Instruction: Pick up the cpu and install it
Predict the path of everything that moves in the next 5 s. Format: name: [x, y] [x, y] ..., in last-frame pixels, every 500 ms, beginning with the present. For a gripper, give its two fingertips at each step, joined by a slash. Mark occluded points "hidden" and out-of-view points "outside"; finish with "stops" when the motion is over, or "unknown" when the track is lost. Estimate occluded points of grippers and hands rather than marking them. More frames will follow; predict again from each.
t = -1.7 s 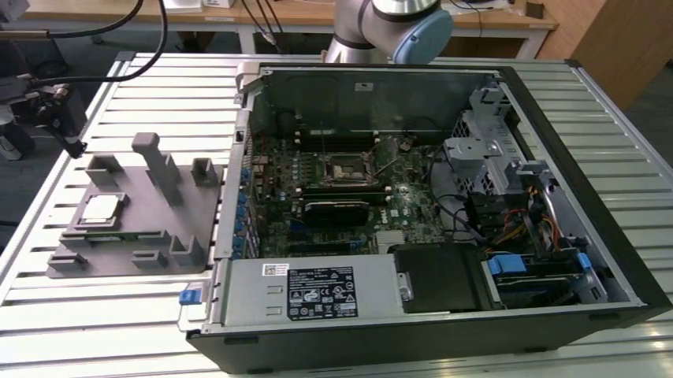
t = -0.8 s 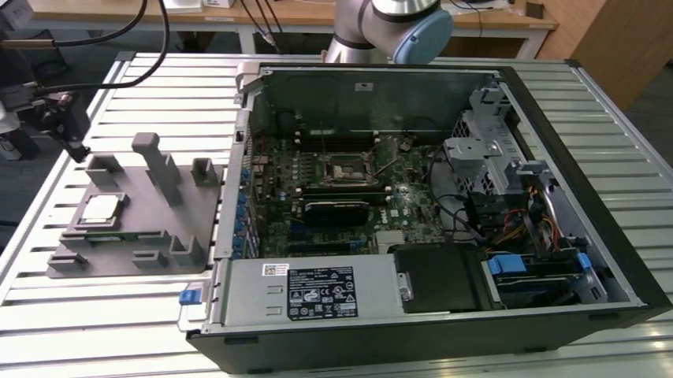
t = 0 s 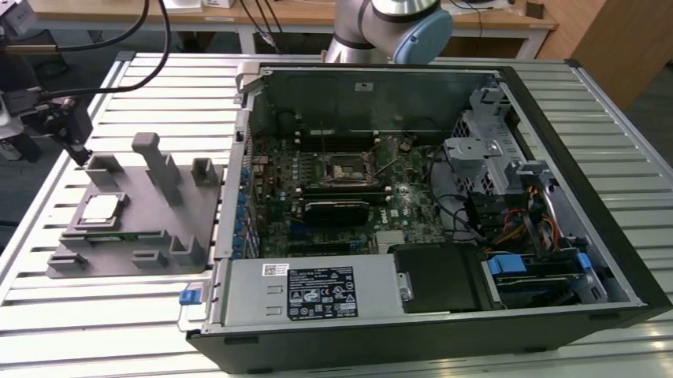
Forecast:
gripper: [87, 166]/[45, 165] [88, 168]/[46, 166] [89, 169]/[48, 167] [90, 171]/[49, 169] [92, 172]/[50, 171] [93, 175]/[53, 173] [95, 177]/[55, 176] [98, 181]/[58, 179] [101, 185]/[61, 184] [103, 188]/[64, 187] [105, 189]/[66, 189]

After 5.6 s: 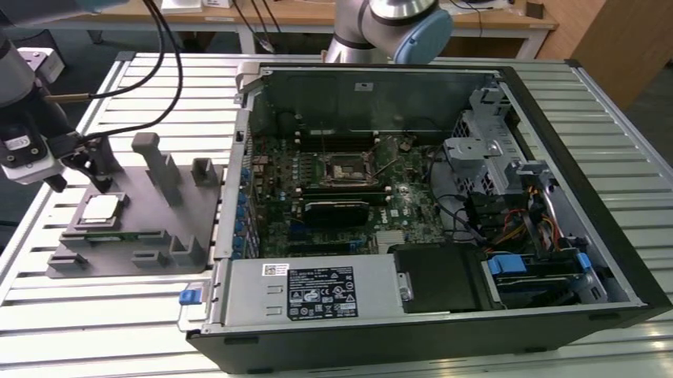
gripper: [108, 193]/[69, 194] [109, 194]/[70, 195] [109, 195]/[71, 196] [111, 196]/[70, 197] [113, 198]/[70, 199] [115, 201]/[73, 202] [118, 202]/[76, 204] [118, 204]/[76, 206] stops

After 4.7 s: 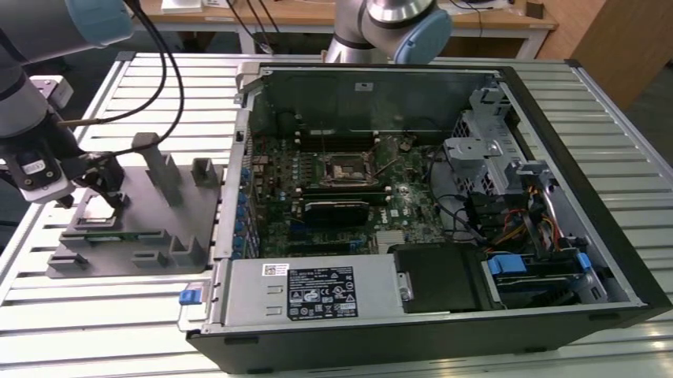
gripper: [118, 208]/[77, 209] [119, 209]/[78, 211] [120, 210]/[80, 211] [122, 211]/[82, 212] stops

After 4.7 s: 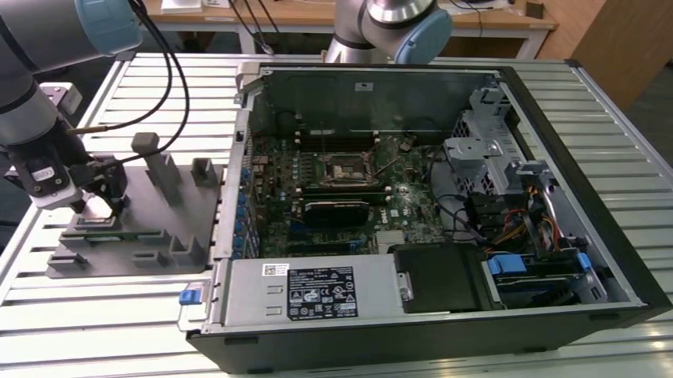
silver square CPU: [100, 209] [99, 209] [99, 209] [99, 209] [97, 206] [94, 203] [92, 200] [89, 197] [86, 194] [83, 191] [80, 188]
gripper: [119, 213]/[90, 214] [119, 213]/[85, 213] [119, 212]/[85, 213] [118, 213]/[90, 213] [116, 210]/[88, 211] [115, 209]/[86, 209] [112, 205]/[83, 206] [111, 203]/[81, 204] [109, 200]/[79, 201] stops

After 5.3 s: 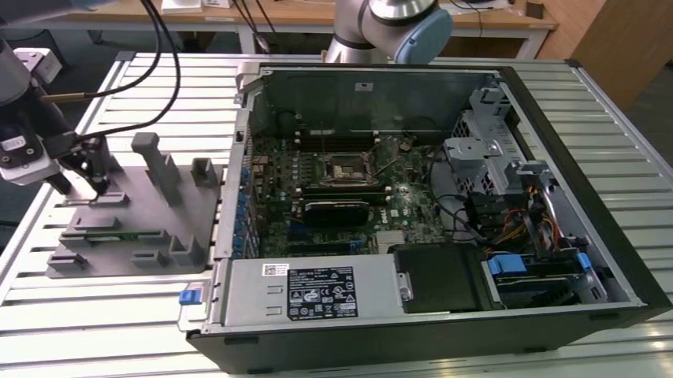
silver square CPU: [79, 187] [77, 185] [75, 183] [74, 181] [72, 179] [70, 177] [69, 176] [68, 174] [66, 173] [64, 170] [62, 168]
gripper: [105, 195]/[74, 195] [103, 193]/[72, 193] [101, 191]/[70, 191] [100, 189]/[68, 189] [98, 187]/[67, 187] [97, 185]/[65, 185] [95, 183]/[63, 183] [94, 181]/[61, 181] [92, 179]/[59, 179] [90, 176]/[58, 177] [88, 174]/[55, 174]

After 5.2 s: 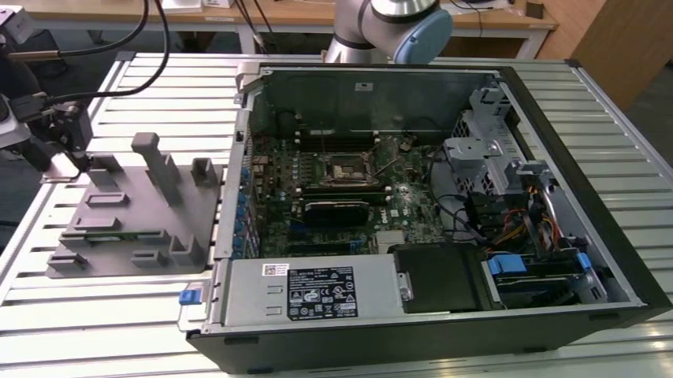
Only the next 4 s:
silver square CPU: [61, 167] [59, 165] [56, 162] [54, 160] [51, 157] [48, 154] [46, 151] [44, 149] [41, 146]
gripper: [88, 173]/[55, 174] [86, 171]/[52, 171] [84, 168]/[50, 169] [82, 165]/[48, 166] [80, 162]/[45, 163] [77, 160]/[43, 160] [76, 157]/[41, 157] [74, 155]/[39, 155] [72, 153]/[37, 153]

